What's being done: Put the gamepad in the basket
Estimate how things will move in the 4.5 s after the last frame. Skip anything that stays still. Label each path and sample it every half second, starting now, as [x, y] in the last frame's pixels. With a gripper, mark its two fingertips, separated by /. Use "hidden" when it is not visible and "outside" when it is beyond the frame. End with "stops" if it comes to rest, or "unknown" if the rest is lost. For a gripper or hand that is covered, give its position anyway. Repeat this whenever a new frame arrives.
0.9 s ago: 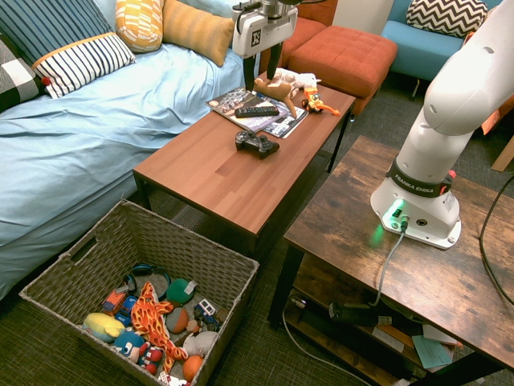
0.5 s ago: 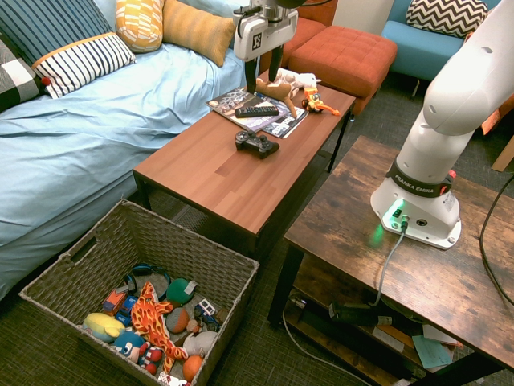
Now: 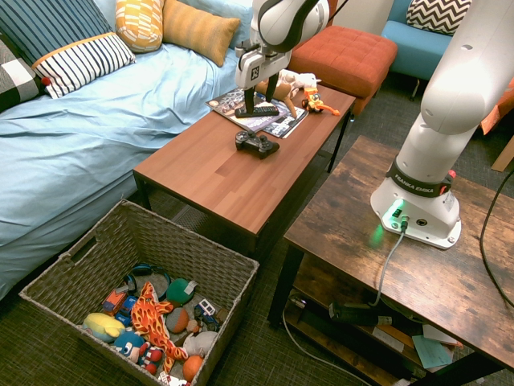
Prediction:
black gamepad: [257, 144] [257, 144] [257, 144] [257, 144] [257, 144] [258, 145] [251, 142] [209, 143] [175, 185] [162, 246]
robot gripper: [250, 113]/[268, 101] [244, 127]/[263, 115] [243, 134]/[261, 122] [245, 145]/[263, 133] [245, 150]/[264, 138] [247, 151]/[262, 140] [240, 149]/[254, 138] [196, 151]/[212, 139] [160, 194]/[176, 180] [145, 257]/[159, 240]

